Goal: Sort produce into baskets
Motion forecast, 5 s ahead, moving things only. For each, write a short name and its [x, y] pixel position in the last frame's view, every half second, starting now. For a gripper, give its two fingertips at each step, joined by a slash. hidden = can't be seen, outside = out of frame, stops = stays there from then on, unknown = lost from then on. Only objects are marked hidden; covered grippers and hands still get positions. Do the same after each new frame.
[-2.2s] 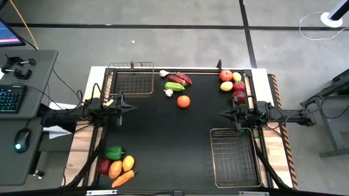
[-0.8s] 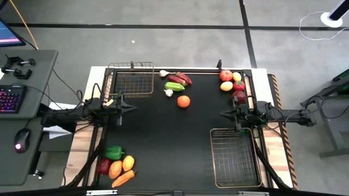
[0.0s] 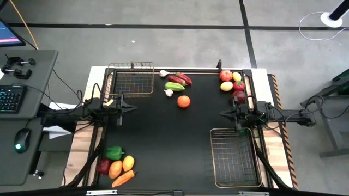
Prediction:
right gripper: [219, 114]/[219, 113] [219, 114]/[219, 113] [219, 114]/[219, 113] [219, 114]/[219, 113] [219, 114]/[219, 113] [219, 114]/[219, 113] [220, 109]/[220, 108] [221, 100]/[221, 99] [223, 94]/[223, 93] [227, 97]/[227, 96] [232, 100]/[232, 98]

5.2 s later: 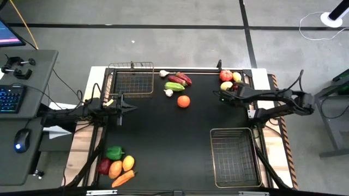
dark red apple: hidden hidden [234, 101] [234, 102] [235, 103] [235, 103] [235, 103] [236, 103] [239, 101] [220, 93] [211, 121]
right gripper: [233, 101]/[233, 99] [234, 100]/[234, 98] [233, 98]/[233, 96] [232, 97]/[232, 96] [231, 96]/[231, 94] [229, 100]/[231, 92] [229, 108]/[231, 92] [230, 112]/[234, 92] [233, 111]/[238, 93] [215, 105]/[217, 89] [206, 128]/[204, 113]

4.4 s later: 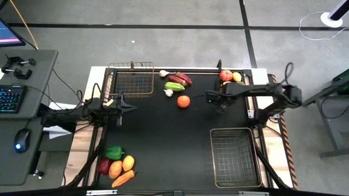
dark red apple: [222, 88] [209, 115] [221, 144] [224, 143] [222, 151] [232, 163] [238, 168] stops
right gripper: [218, 100]/[220, 84] [203, 122]/[202, 107] [219, 152]/[214, 138] [222, 151]/[218, 138] [221, 159]/[216, 145] [227, 168]/[218, 152] [222, 167]/[213, 150] [200, 150]/[195, 133] [183, 118]/[184, 102] [181, 107]/[183, 92] [182, 107]/[184, 92]

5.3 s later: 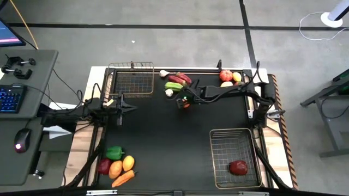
round orange: [184, 101] hidden hidden hidden [184, 94] stops
right gripper: [183, 108]/[185, 93] [183, 108]/[186, 95] [182, 106]/[185, 92] [179, 100]/[185, 87] [172, 99]/[184, 83] [173, 100]/[184, 84] [179, 99]/[186, 86] [179, 100]/[186, 87] [178, 101]/[186, 88] stops

